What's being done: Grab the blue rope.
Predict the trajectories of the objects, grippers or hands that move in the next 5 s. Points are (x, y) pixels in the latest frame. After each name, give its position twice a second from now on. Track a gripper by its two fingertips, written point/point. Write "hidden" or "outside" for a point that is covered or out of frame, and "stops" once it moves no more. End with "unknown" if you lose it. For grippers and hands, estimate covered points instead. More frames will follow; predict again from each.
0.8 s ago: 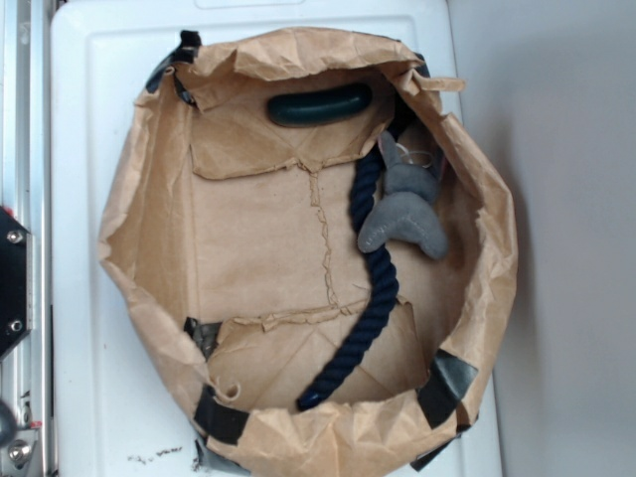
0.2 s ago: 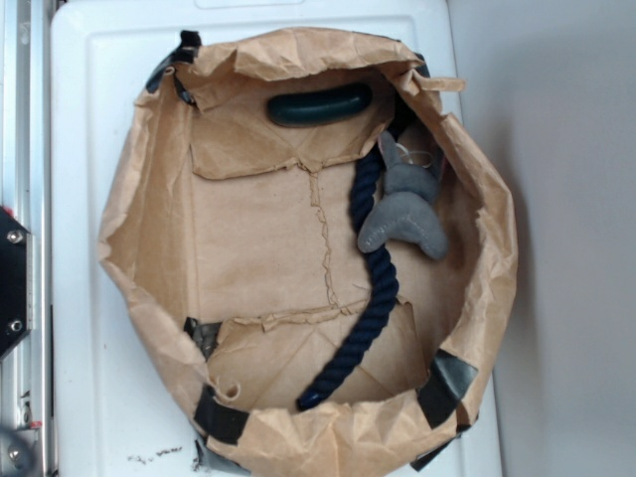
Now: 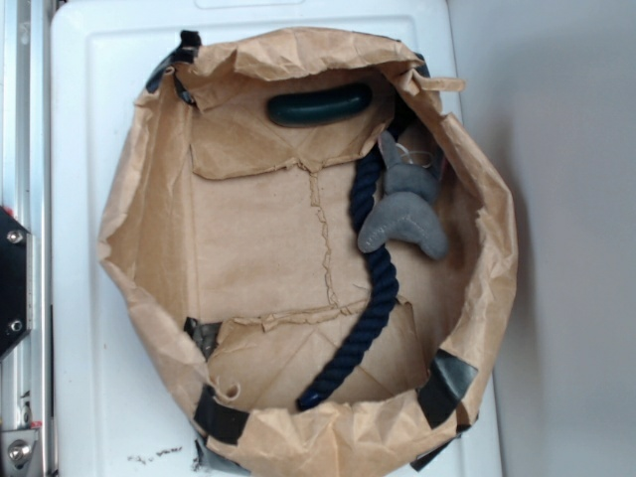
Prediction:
dark blue rope: (376, 260) (376, 260) (376, 260) (376, 260) (376, 260) (376, 260) (376, 260) (376, 260) (376, 260) (376, 260) (386, 236)
black robot gripper: outside (164, 313)/(159, 462) (270, 260)/(272, 406) (325, 236)/(330, 378) (345, 246)/(348, 370) (331, 265)/(335, 359) (293, 303)/(303, 383) (318, 324)/(340, 399) (323, 343)/(358, 400) (333, 357)/(356, 385) (356, 318)/(376, 353)

